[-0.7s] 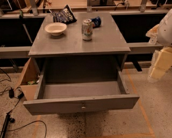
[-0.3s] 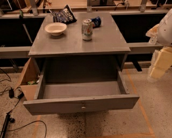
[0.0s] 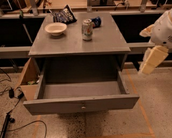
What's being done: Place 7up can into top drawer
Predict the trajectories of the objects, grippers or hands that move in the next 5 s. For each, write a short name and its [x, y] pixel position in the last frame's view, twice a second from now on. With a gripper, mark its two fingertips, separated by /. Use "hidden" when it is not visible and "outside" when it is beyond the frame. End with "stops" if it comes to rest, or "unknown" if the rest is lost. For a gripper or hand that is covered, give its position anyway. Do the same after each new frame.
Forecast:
silver 7up can: [87, 30] [87, 30] [87, 30] [87, 30] [87, 30] [87, 30] [87, 30] [86, 30] [88, 28] [94, 26] [102, 33]
robot gripper: [141, 73]/[141, 34] [116, 59]/[122, 29] [100, 48]/[109, 24] [97, 48]/[107, 25] [94, 44]/[105, 22] [91, 40]/[103, 20] [87, 39]/[98, 21] [81, 36]/[89, 25] [82, 34]/[87, 26] [88, 32]/[92, 25] [95, 40]/[99, 31]

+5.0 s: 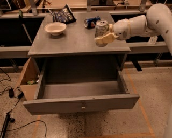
silver 7up can: [102, 33] [103, 48] [103, 56] [99, 63] [93, 72] [87, 76] [82, 77] [77, 79] [74, 80] [72, 81] [74, 82]
robot gripper: [95, 40]/[99, 31] [96, 54]/[100, 45] [96, 62]/[99, 52] [93, 68]/[97, 60] [87, 77]/[91, 69] [82, 81]/[85, 73] [77, 82]/[80, 74] [73, 84]/[75, 76] [70, 86]/[72, 77] [68, 88]/[70, 76] [74, 90]/[80, 72]

